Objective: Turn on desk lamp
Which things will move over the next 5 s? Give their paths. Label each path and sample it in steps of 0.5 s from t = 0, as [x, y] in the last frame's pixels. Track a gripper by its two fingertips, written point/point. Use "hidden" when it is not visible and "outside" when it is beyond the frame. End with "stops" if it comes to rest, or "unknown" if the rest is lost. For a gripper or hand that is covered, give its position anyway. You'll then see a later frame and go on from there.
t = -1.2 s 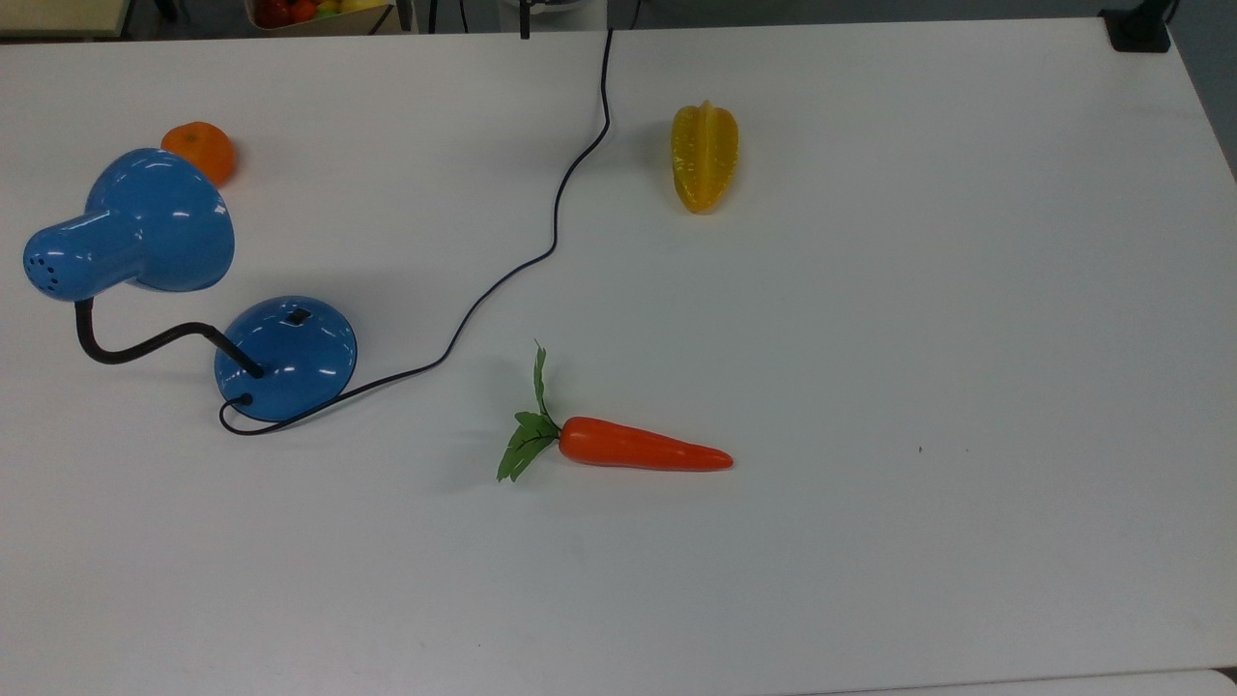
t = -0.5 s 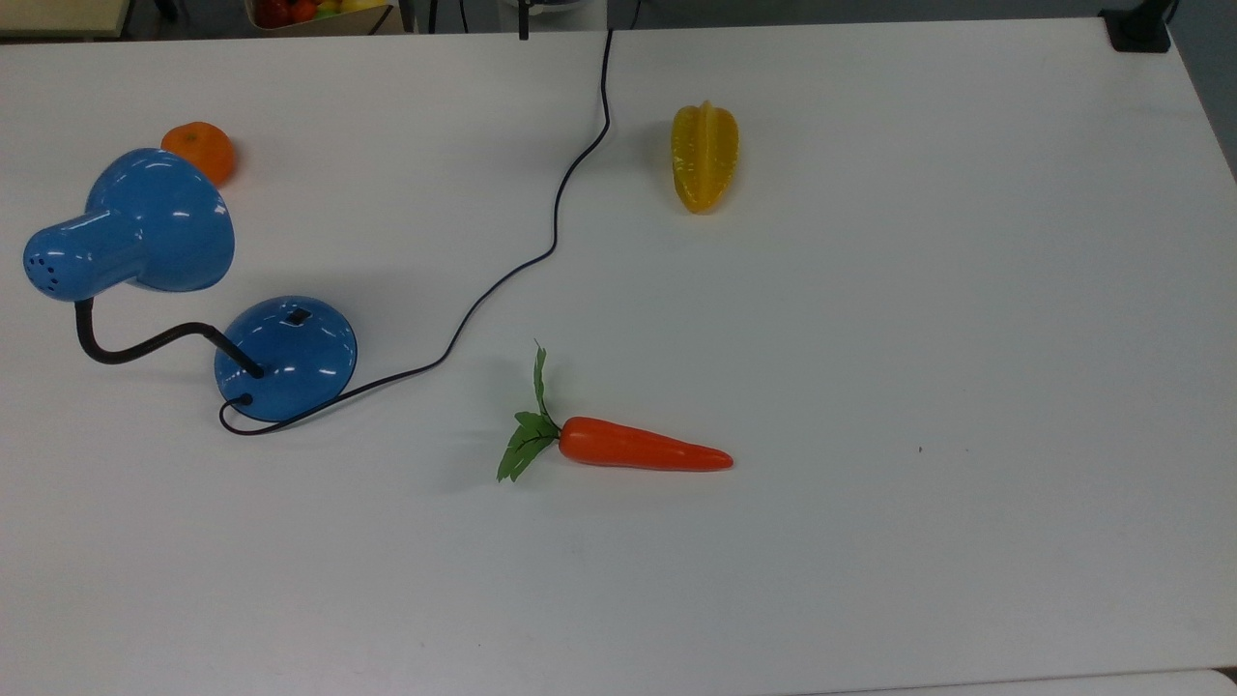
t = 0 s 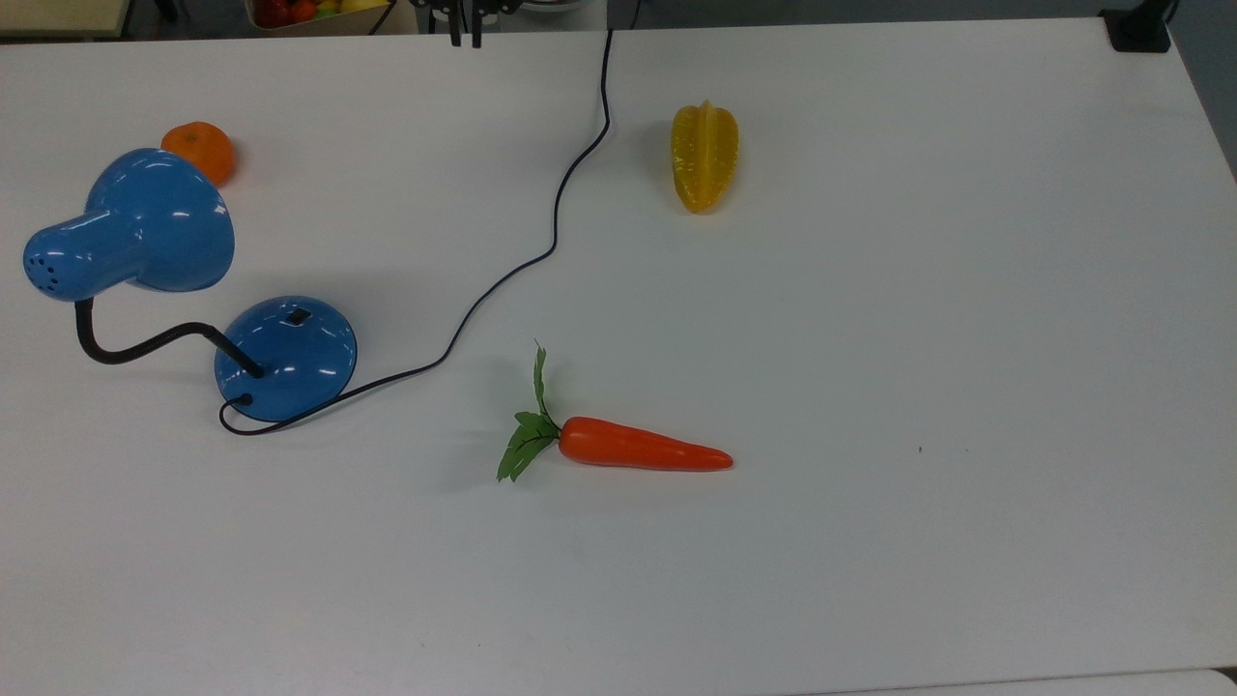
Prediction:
gripper: [455, 39]/[476, 41] [458, 48]/[459, 48] [429, 141]/[430, 142] [391, 230]/[392, 230] [324, 282]/[325, 283] [294, 313]/[295, 313] [285, 321]/[286, 322] [286, 326]/[287, 326] [285, 326]/[286, 326] [282, 329]/[283, 330] [292, 317]/[292, 317]

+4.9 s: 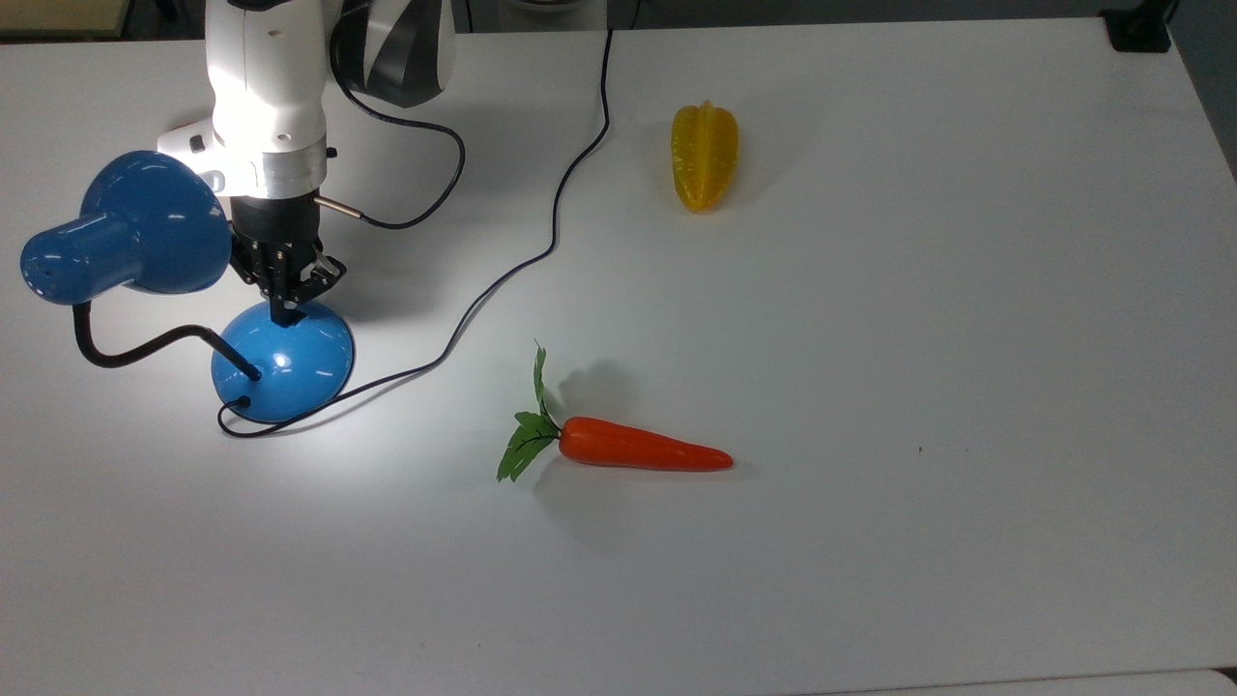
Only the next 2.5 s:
gripper: [283, 327]/[284, 327] [371, 259]/[372, 259] [463, 142]/[464, 142] [486, 50]/[496, 51] [454, 35]/[521, 40] [430, 19]/[533, 27]

